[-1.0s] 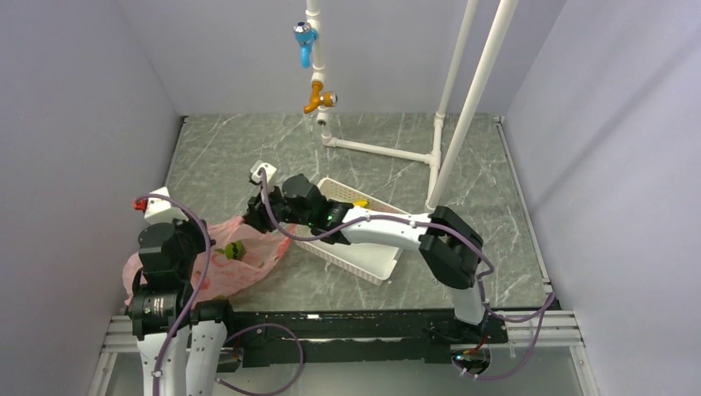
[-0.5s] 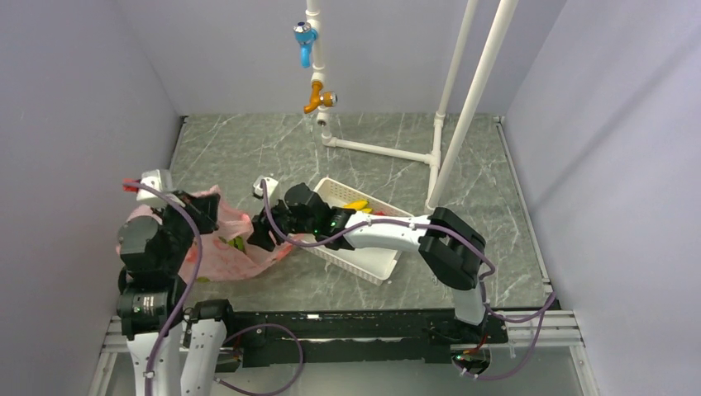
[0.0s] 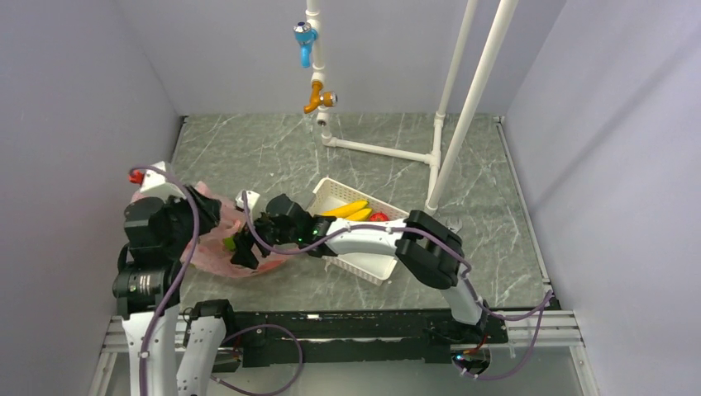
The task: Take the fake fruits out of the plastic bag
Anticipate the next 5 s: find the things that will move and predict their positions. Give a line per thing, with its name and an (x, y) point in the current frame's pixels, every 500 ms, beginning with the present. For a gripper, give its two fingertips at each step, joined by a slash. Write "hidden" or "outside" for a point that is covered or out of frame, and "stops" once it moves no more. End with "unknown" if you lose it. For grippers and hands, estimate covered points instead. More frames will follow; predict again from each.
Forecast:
pink plastic bag: (211, 233) (205, 234) (200, 233) (199, 229) (214, 240) (220, 250) (215, 250) (215, 249) (217, 248) (223, 237) (225, 225)
green toy watermelon: (233, 243) (230, 237) (227, 231) hidden (221, 279) (215, 285) hidden hidden hidden (234, 226) (254, 230)
robot's left gripper: (208, 204)/(219, 200) (178, 247)/(213, 229) (191, 234)/(191, 234) (201, 233)/(201, 233) (207, 217)/(207, 217) (215, 223)/(215, 223) (216, 225)/(216, 225) (217, 228)/(217, 228) (215, 229)/(215, 229) (206, 224)/(206, 224) (209, 226)/(209, 226)
robot's right gripper: (232, 261)/(244, 238) (231, 264)/(246, 242) (219, 242)/(239, 223) (218, 232)/(241, 215) (222, 232)/(247, 214) (214, 259)/(236, 234) (216, 256)/(235, 230) (213, 253)/(231, 228) (225, 247)/(237, 230) (236, 234)/(251, 216) (259, 248)/(273, 229)

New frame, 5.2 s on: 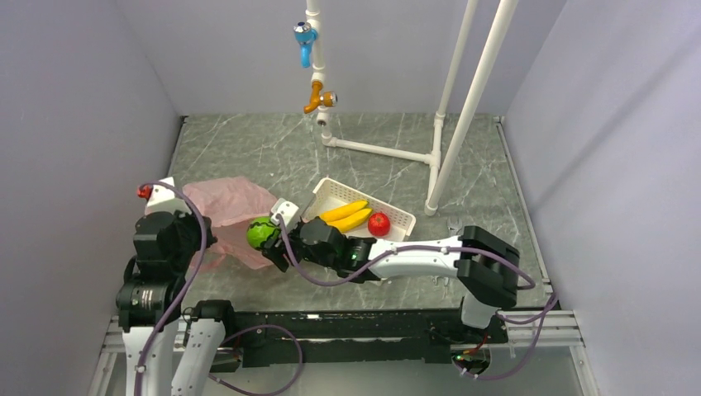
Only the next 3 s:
pink plastic bag: (226, 221) (230, 210) (234, 198) (236, 192) (241, 194) (246, 196) (249, 197)
green toy watermelon: (262, 232) (304, 228) (349, 224) (364, 226) (352, 233) (340, 240) (335, 243)
robot's left gripper: (208, 218)/(208, 218) (200, 212)/(200, 212) (202, 198)/(202, 198) (192, 198)/(195, 197) (180, 198)/(211, 185) (207, 177)/(237, 175) (181, 172)/(218, 169)
robot's right gripper: (264, 251)/(278, 232) (311, 239)/(328, 222) (358, 229)/(377, 219) (368, 245)/(387, 236) (362, 250)/(390, 237) (378, 221)/(411, 211) (431, 196)/(470, 194)

